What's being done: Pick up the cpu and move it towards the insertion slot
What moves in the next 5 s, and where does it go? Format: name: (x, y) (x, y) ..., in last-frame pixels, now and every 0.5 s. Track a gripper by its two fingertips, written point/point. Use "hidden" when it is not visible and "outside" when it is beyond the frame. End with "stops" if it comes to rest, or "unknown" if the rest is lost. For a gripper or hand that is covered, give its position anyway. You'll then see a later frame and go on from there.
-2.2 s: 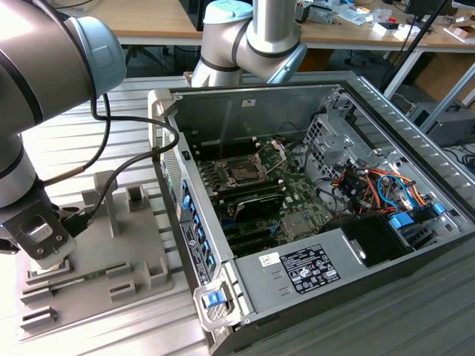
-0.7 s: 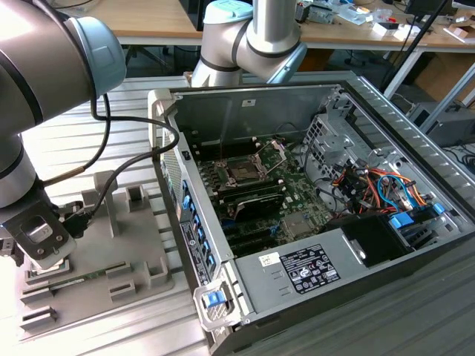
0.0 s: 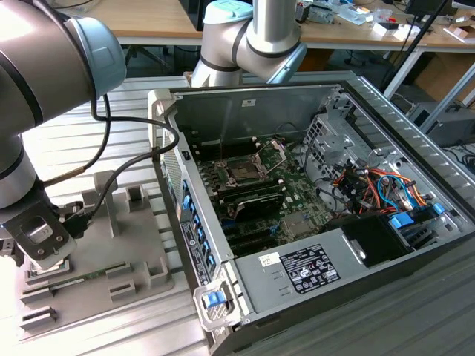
gripper: (67, 251)/(26, 261) (68, 252)/(26, 262) (68, 252)/(27, 263) (68, 253)/(27, 264) (69, 254)/(28, 265) (69, 254)/(28, 266) (69, 255)/(29, 267) (69, 255)/(29, 267) (69, 255)/(29, 267) (66, 257)/(34, 266) (66, 257)/(34, 266)

